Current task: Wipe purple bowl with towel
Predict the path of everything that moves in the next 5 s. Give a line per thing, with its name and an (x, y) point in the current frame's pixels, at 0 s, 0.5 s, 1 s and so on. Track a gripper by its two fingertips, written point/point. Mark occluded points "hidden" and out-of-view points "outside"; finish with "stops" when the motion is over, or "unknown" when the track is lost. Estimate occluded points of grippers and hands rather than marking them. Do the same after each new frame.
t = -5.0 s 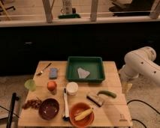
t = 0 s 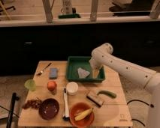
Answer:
robot's right gripper: (94, 78)/(91, 63) (94, 77)/(90, 63) (94, 78)/(91, 64) (96, 78)/(93, 64) (97, 79)/(94, 65) (97, 80)/(95, 66) (96, 79)/(91, 66) (93, 79)/(87, 67) (91, 80)/(84, 68) (89, 80)/(82, 69) (89, 81)/(81, 71)

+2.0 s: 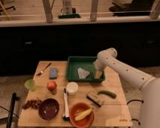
robot's right gripper: (97, 79)/(94, 65) (97, 80)/(95, 66) (96, 79)/(91, 66) (93, 79)/(87, 67) (91, 80)/(84, 68) (89, 80)/(82, 69) (89, 81)/(81, 71) (87, 81)/(82, 75) (85, 78)/(84, 77) (86, 77)/(85, 77) (91, 73)/(90, 72)

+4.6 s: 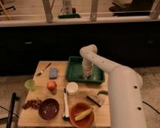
light grey towel: (86, 75) (84, 76) (83, 76) (81, 77) (80, 77) (78, 78) (77, 78) (75, 80) (71, 84) (68, 88) (64, 92)
robot's right gripper: (87, 77)/(87, 76) (91, 72)/(91, 72) (90, 69)/(90, 68) (88, 67)/(88, 66) (86, 70)/(85, 69) (83, 72)/(82, 71) (80, 75)/(79, 74) (75, 78)/(74, 77) (67, 80)/(66, 80) (62, 86)/(61, 85) (59, 91)/(58, 91)

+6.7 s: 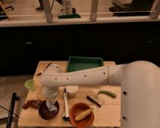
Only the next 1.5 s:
light grey towel: (51, 106) (52, 108) (52, 107) (48, 106)
robot's right gripper: (51, 104)/(50, 104) (52, 106)/(51, 106) (53, 105)/(52, 104) (47, 104)/(46, 103)

